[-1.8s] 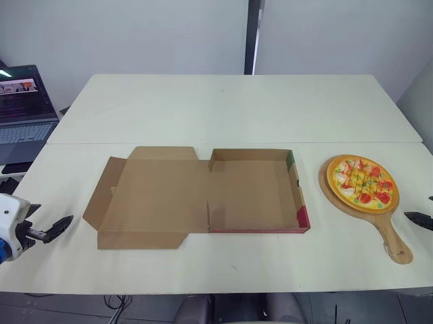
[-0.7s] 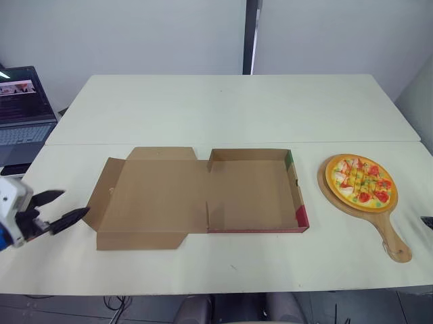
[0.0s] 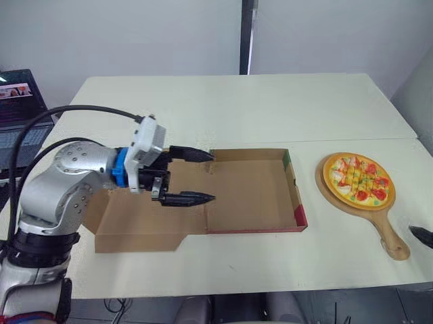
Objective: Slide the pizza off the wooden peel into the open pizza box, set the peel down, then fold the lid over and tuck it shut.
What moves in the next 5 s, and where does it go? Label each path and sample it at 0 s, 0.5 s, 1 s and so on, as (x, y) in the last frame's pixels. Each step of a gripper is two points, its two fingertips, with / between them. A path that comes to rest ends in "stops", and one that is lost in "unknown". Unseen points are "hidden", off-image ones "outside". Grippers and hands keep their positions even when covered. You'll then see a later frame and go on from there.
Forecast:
toy pizza: (361, 183) (361, 183) (356, 180) (350, 176) (353, 142) (311, 139) (289, 139) (282, 142) (277, 144) (270, 154) (248, 189)
wooden pizza peel: (363, 196) (363, 196) (358, 193) (353, 189) (356, 155) (316, 148) (297, 146) (290, 147) (289, 144) (294, 136) (313, 114)
left gripper: (215, 158)/(216, 198) (254, 187)/(242, 238) (253, 182)/(244, 231) (245, 171)/(239, 219) (202, 154)/(206, 192) (188, 162)/(194, 200) (185, 166)/(191, 205) (188, 168)/(193, 209) (190, 169)/(195, 210) (192, 169)/(197, 210) (194, 168)/(199, 210)
right gripper: (409, 226)/(432, 215) (373, 227)/(399, 218) (369, 224)/(388, 218) (367, 220)/(378, 216) (376, 186)/(386, 180) (345, 176)/(354, 165) (330, 170)/(338, 157) (326, 168)/(332, 154) (326, 163)/(331, 148) (329, 154)/(336, 139) (348, 136)/(356, 122)

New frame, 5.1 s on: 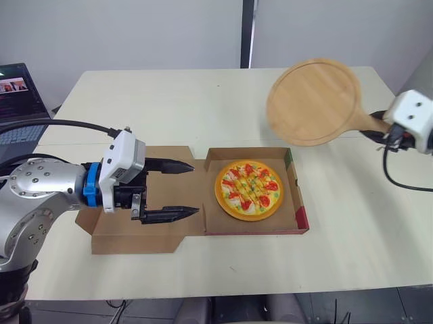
wooden pizza peel: (323, 105) (369, 163) (378, 182) (375, 186) stops
left gripper: (195, 168)/(200, 210) (204, 167)/(208, 209) (221, 164)/(223, 208) (214, 159)/(219, 199) (162, 165)/(177, 192) (111, 187)/(129, 190) (99, 225)/(99, 242) (104, 230)/(109, 254) (111, 219)/(115, 239) (108, 223)/(111, 237) (106, 227)/(108, 234)
right gripper: (359, 130)/(367, 115) (392, 197)/(405, 189) (390, 215)/(402, 211) (390, 219)/(419, 211) (347, 179)/(371, 155) (288, 163)/(298, 130) (255, 176)/(255, 141) (252, 177)/(252, 142) stops

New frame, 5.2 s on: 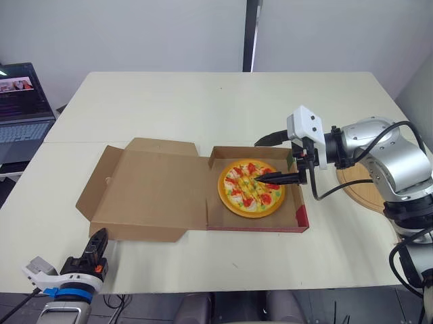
toy pizza: (251, 188) (251, 188) (251, 188) (252, 187) (254, 187) (256, 186) (248, 187) (238, 187) (236, 200) (236, 206) (239, 204)
cardboard pizza box: (192, 190) (194, 191) (192, 190) (192, 188) (195, 187) (196, 186) (190, 177) (181, 166) (205, 166) (227, 164) (239, 162)
left gripper: (106, 228)/(106, 233) (107, 221)/(111, 234) (109, 222)/(111, 230) (111, 222)/(111, 226) (113, 219)/(114, 223) (115, 216)/(115, 221) (107, 194)/(107, 198) (96, 167)/(95, 171) (135, 132)/(135, 135) (170, 107)/(169, 110) (189, 102)/(188, 105)
right gripper: (254, 179)/(254, 145) (254, 180)/(253, 146) (253, 181)/(251, 146) (250, 181)/(247, 144) (247, 179)/(243, 140) (266, 154)/(271, 125) (277, 153)/(281, 137) (287, 158)/(288, 155) (283, 183)/(284, 180) (286, 200)/(287, 198) (293, 209)/(294, 207)

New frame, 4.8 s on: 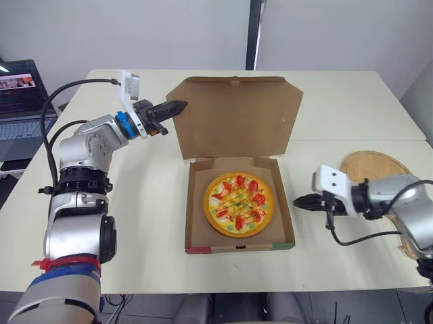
toy pizza: (238, 204) (240, 204) (241, 204) (240, 205) (241, 204) (246, 202) (255, 190) (254, 188) (254, 192) (253, 193) (252, 194)
cardboard pizza box: (239, 162) (240, 162) (242, 162) (241, 162) (241, 160) (248, 154) (255, 136) (255, 137) (255, 144) (254, 153) (253, 159)
left gripper: (187, 102)/(186, 105) (192, 102)/(191, 105) (194, 101)/(193, 104) (194, 101)/(193, 104) (196, 99)/(195, 101) (209, 90)/(207, 90) (213, 73)/(210, 73) (209, 78)/(205, 76) (205, 88)/(202, 87) (206, 96)/(203, 95) (202, 106)/(198, 106)
right gripper: (293, 203)/(294, 201) (292, 218)/(294, 216) (298, 157)/(311, 146) (297, 122)/(309, 113) (294, 107)/(298, 105) (299, 101)/(303, 98) (306, 82)/(310, 80) (305, 86)/(309, 84) (306, 97)/(309, 95) (308, 109)/(311, 107) (306, 116)/(310, 115)

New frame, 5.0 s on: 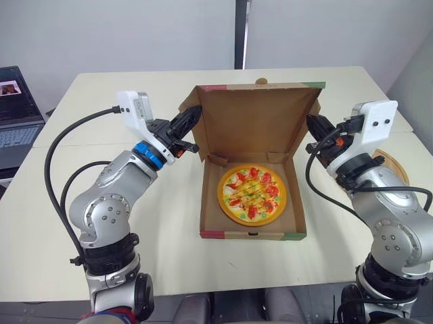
cardboard pizza box: (253, 159) (254, 162) (256, 166) (257, 169) (257, 173) (257, 176) (256, 180) (256, 185) (257, 188) (257, 192) (261, 191)
left gripper: (202, 106)/(198, 106) (204, 110)/(200, 110) (206, 114)/(202, 113) (208, 117)/(204, 117) (212, 126)/(198, 124) (206, 128)/(202, 128) (206, 134)/(202, 134) (204, 140)/(201, 139) (203, 143)/(200, 142) (202, 147)/(199, 146) (207, 147)/(203, 147)
right gripper: (306, 116)/(310, 115) (308, 121)/(311, 120) (309, 126)/(313, 126) (311, 132)/(314, 131) (308, 138)/(311, 136) (307, 141)/(311, 140) (306, 141)/(310, 140) (305, 157)/(308, 156) (306, 165)/(309, 163) (301, 175)/(312, 170) (306, 177)/(326, 169)

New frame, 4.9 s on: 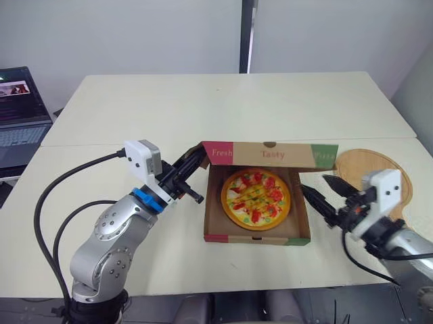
cardboard pizza box: (261, 190) (263, 192) (264, 197) (263, 200) (261, 197) (259, 194) stops
left gripper: (206, 147)/(203, 146) (207, 149)/(204, 148) (210, 156)/(202, 145) (195, 190)/(179, 170) (197, 190)/(184, 173) (203, 179)/(196, 169) (210, 168)/(208, 165) (201, 164)/(199, 162) (196, 162)/(192, 158) (204, 165)/(193, 155) (203, 160)/(197, 155)
right gripper: (300, 184)/(323, 176) (330, 146)/(339, 141) (312, 139)/(316, 136) (304, 141)/(307, 139) (302, 140)/(305, 137) (300, 138)/(303, 135) (299, 136)/(302, 133) (297, 137)/(299, 134) (295, 138)/(298, 135) (297, 136)/(301, 131) (310, 132)/(320, 124)

